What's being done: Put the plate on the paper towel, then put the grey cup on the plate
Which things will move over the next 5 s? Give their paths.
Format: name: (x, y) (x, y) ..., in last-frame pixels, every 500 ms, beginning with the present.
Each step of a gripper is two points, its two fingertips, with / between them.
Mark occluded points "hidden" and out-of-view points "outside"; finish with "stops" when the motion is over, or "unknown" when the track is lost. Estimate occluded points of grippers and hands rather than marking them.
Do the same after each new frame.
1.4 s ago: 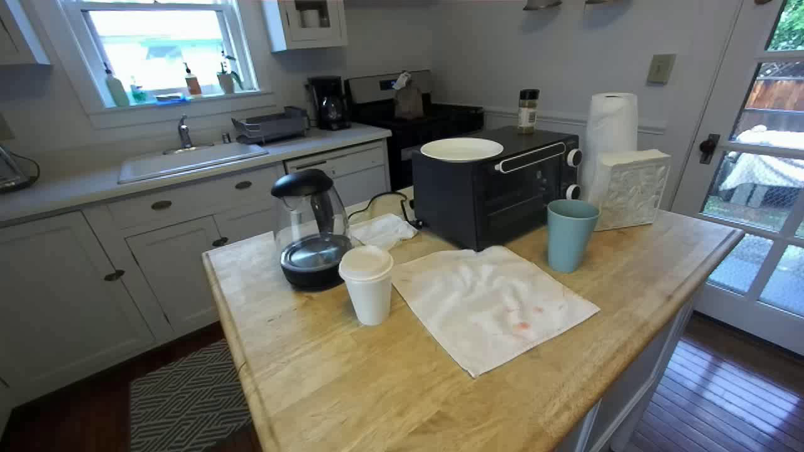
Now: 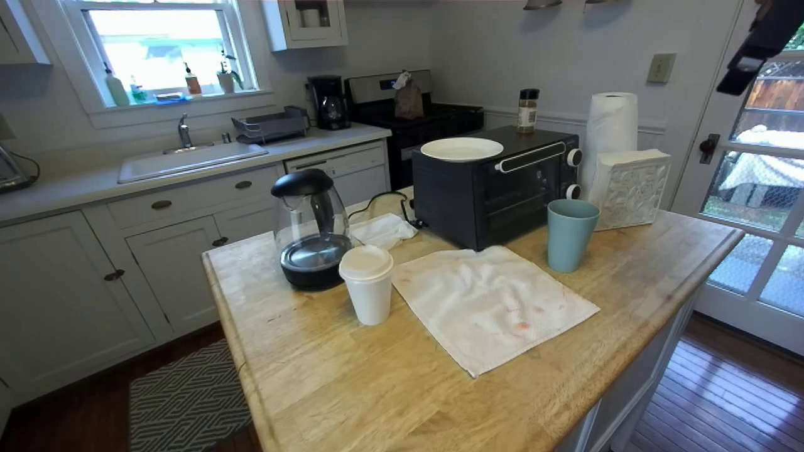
gripper: (734, 71)/(724, 93) (646, 66)/(626, 115) (610, 64)/(595, 123) (611, 64)/(595, 123) (601, 72)/(583, 135) (557, 90)/(540, 153) (505, 108)/(491, 162) (466, 122)/(457, 171) (452, 131)/(445, 177) (454, 134)/(449, 173) (454, 141)/(451, 167)

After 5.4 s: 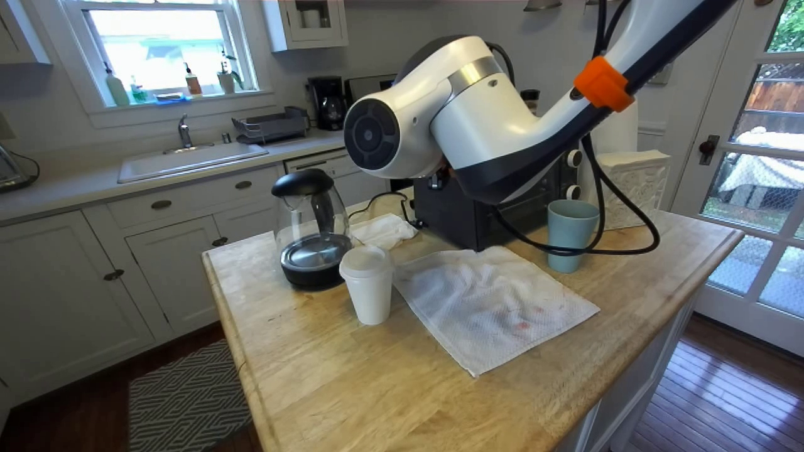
gripper: (453, 145)/(451, 162) (453, 152)/(452, 160) (452, 156)/(452, 158) (450, 157)/(449, 159) (444, 147)/(444, 149) (444, 146)/(443, 148) (463, 179)/(463, 181) (477, 204)/(476, 206) (476, 203)/(476, 206) (481, 230)/(480, 233) (485, 291)/(485, 293)

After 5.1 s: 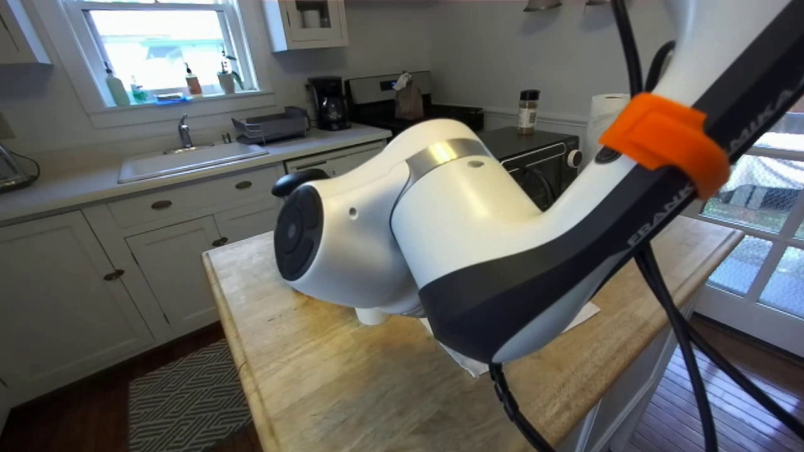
gripper: (485, 297)/(484, 300) (482, 301)/(481, 303) (476, 298)/(476, 301) (473, 293)/(468, 307) (466, 269)/(449, 311) (476, 241)/(449, 285) (492, 233)/(463, 275) (531, 200)/(493, 231) (577, 171)/(532, 196) (602, 179)/(556, 198) (615, 198)/(569, 213)

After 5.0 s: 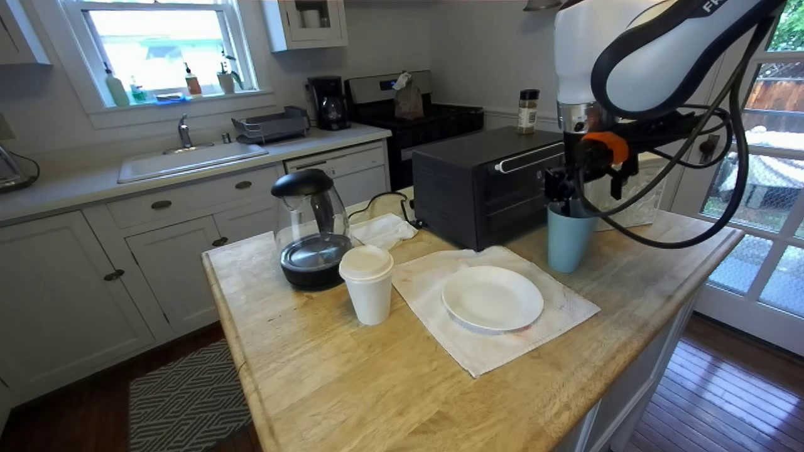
blue-grey cup: (570, 235) (568, 235) (553, 234) (547, 221) (535, 225) (525, 247) (515, 263) (506, 263) (502, 267) stops
gripper: (615, 198)/(569, 213) (599, 222)/(569, 229) (579, 228)/(573, 229) (573, 211)/(571, 211) (559, 217)/(556, 217) (547, 240)/(545, 240) (538, 254)/(536, 255) (528, 254)/(526, 254) (527, 255)/(515, 256) (534, 234)/(499, 236) (540, 186)/(496, 187)

